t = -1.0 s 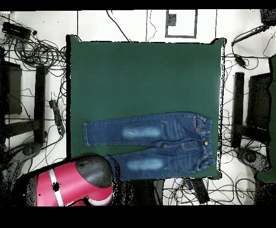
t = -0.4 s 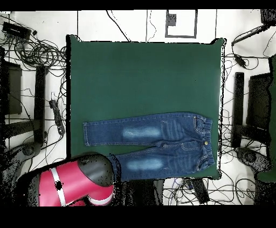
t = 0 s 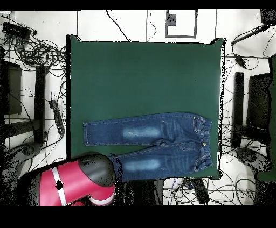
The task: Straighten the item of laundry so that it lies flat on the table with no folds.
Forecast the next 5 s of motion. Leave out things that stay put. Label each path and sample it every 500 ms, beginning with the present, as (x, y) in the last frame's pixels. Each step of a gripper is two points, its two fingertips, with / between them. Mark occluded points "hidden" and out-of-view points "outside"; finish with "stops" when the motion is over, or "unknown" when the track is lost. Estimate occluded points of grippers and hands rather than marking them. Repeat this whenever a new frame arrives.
gripper: (87, 165)/(87, 165) (86, 166)/(86, 166) (85, 165)/(85, 165) (85, 165)/(85, 165) (85, 166)/(85, 166) (85, 165)/(85, 165) (85, 166)/(85, 166) (83, 174)/(83, 174) (77, 186)/(77, 186) (75, 192)/(75, 192) (73, 193)/(73, 193)

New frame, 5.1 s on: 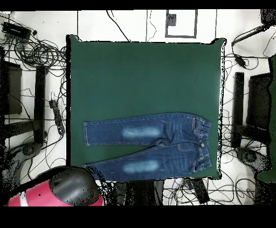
gripper: (73, 192)/(73, 192) (84, 180)/(84, 180) (96, 173)/(96, 173) (97, 173)/(97, 173) (97, 173)/(97, 173) (99, 179)/(99, 179) (97, 196)/(97, 196) (98, 197)/(98, 197) (101, 191)/(101, 191) (101, 186)/(101, 186) (101, 177)/(101, 177)

